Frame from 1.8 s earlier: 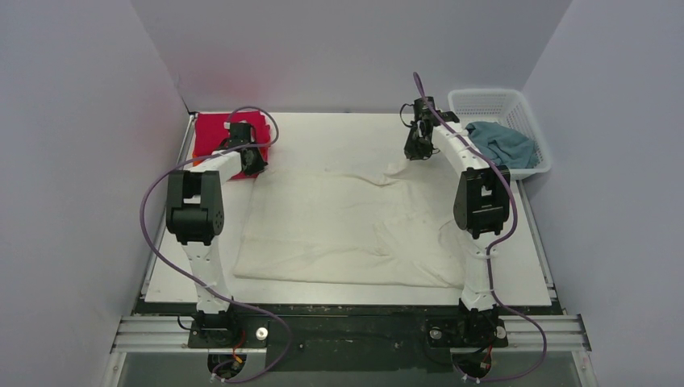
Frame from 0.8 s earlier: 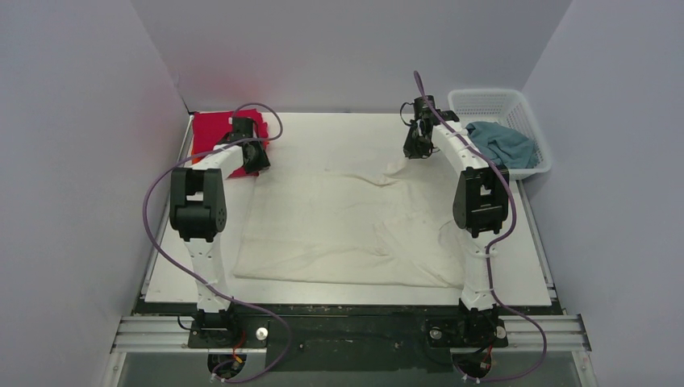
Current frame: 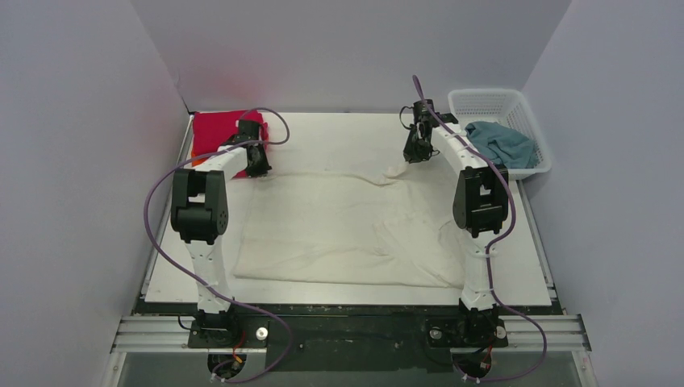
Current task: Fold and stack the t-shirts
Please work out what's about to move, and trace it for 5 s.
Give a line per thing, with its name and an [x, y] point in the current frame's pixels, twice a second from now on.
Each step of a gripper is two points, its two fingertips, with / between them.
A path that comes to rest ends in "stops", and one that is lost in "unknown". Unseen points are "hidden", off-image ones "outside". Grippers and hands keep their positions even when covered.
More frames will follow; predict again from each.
white t-shirt: [355, 228] [355, 229] [356, 233] [356, 241] [355, 242] [357, 243] [358, 242] [354, 233] [344, 219] [341, 207] [344, 203]
robot's left gripper: [264, 174]/[264, 174] [265, 180]/[265, 180] [261, 193]/[261, 193] [254, 205]/[254, 205] [250, 208]/[250, 208] [222, 214]/[244, 197] [272, 215]/[295, 203] [268, 226]/[290, 212] [290, 259]/[313, 245] [329, 266]/[353, 258] [317, 244]/[345, 239]
robot's right gripper: [407, 160]/[407, 160] [409, 165]/[409, 165] [422, 181]/[422, 181] [429, 213]/[429, 213] [423, 235]/[423, 235] [406, 261]/[434, 264] [409, 229]/[434, 241] [410, 216]/[432, 229] [369, 135]/[385, 149] [344, 109]/[354, 125] [352, 92]/[370, 106]

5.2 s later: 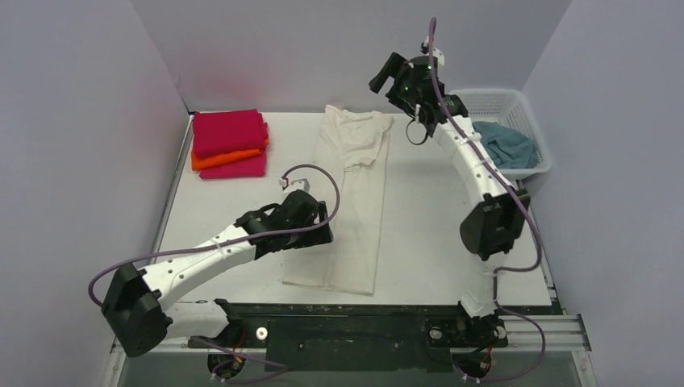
white t-shirt: [344, 203] [344, 203] [344, 203] [343, 212] [343, 203] [343, 190] [344, 182] stops
robot's left gripper: [303, 240]/[331, 235] [269, 273]/[293, 264] [291, 270]/[291, 270] [298, 286]/[298, 286] [309, 280]/[309, 280] [310, 218]/[310, 218] [314, 190]/[314, 190] [313, 181]/[313, 181] [299, 170]/[317, 157] [282, 198]/[302, 184] [291, 235]/[309, 226]
robot's right gripper: [371, 83]/[395, 97] [367, 255]/[394, 257] [354, 281]/[372, 284] [371, 296]/[371, 296] [374, 284]/[374, 284] [370, 223]/[370, 223] [375, 198]/[375, 198] [371, 189]/[371, 189] [365, 167]/[383, 177] [379, 195]/[403, 207] [377, 227]/[395, 237]

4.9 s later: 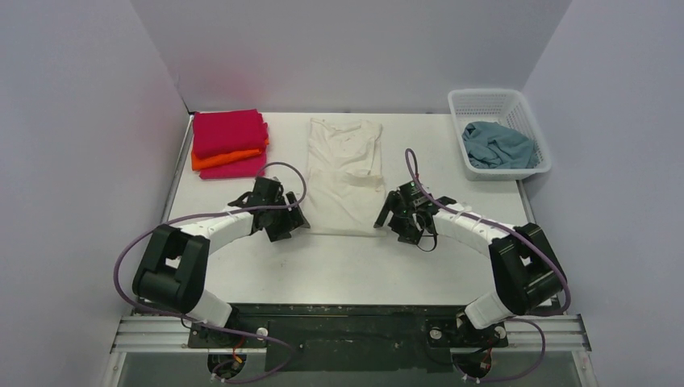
white t-shirt: [344, 179] [344, 179] [345, 188] [350, 228] [348, 221] [347, 214] [347, 212] stops
robot's left gripper: [290, 235]/[309, 225] [303, 229]/[306, 228] [306, 239]/[306, 239] [302, 266]/[302, 266] [298, 241]/[298, 241] [297, 196]/[297, 196] [301, 177]/[301, 177] [306, 170]/[306, 170] [304, 171]/[317, 165] [305, 161]/[325, 153] [320, 178]/[340, 171]
robot's right gripper: [377, 227]/[396, 237] [382, 230]/[387, 233] [383, 243]/[383, 243] [389, 281]/[389, 281] [393, 258]/[393, 258] [395, 223]/[395, 223] [397, 203]/[397, 203] [395, 193]/[395, 193] [391, 180]/[400, 186] [390, 170]/[410, 183] [352, 207]/[372, 217]

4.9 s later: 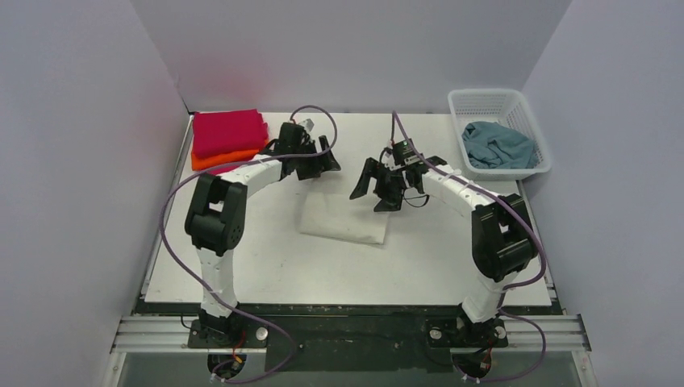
white t-shirt: [347, 207] [346, 210] [346, 210] [346, 210] [346, 209] [346, 205] [295, 149] [254, 117] [251, 112] [237, 121] [233, 125]
robot's left gripper: [320, 173]/[340, 166] [316, 180]/[337, 173] [300, 160]/[326, 156] [294, 201]/[319, 197] [312, 205]/[322, 205] [317, 187]/[317, 187] [275, 119]/[275, 119] [241, 91]/[241, 91] [237, 88]/[237, 88] [202, 105]/[203, 105] [197, 118]/[197, 117]
robot's right gripper: [353, 198]/[373, 208] [356, 224]/[375, 235] [382, 199]/[405, 207] [435, 208]/[465, 221] [439, 218]/[470, 230] [440, 219]/[472, 230] [440, 218]/[471, 227] [437, 220]/[468, 229] [436, 219]/[466, 227] [433, 214]/[462, 224] [430, 213]/[458, 223]

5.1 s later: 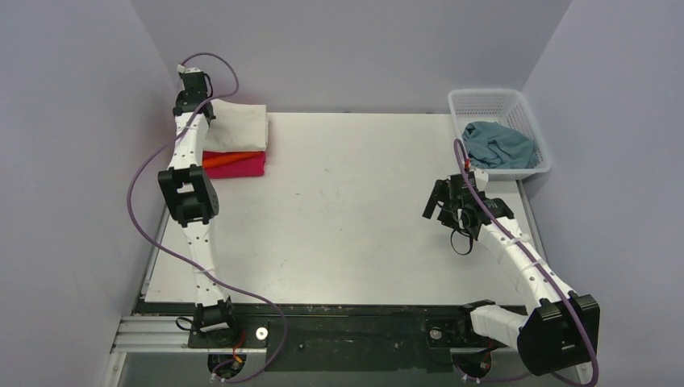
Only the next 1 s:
robot's left gripper: [196, 118]/[196, 118] [177, 128]/[200, 119] [204, 127]/[232, 113]

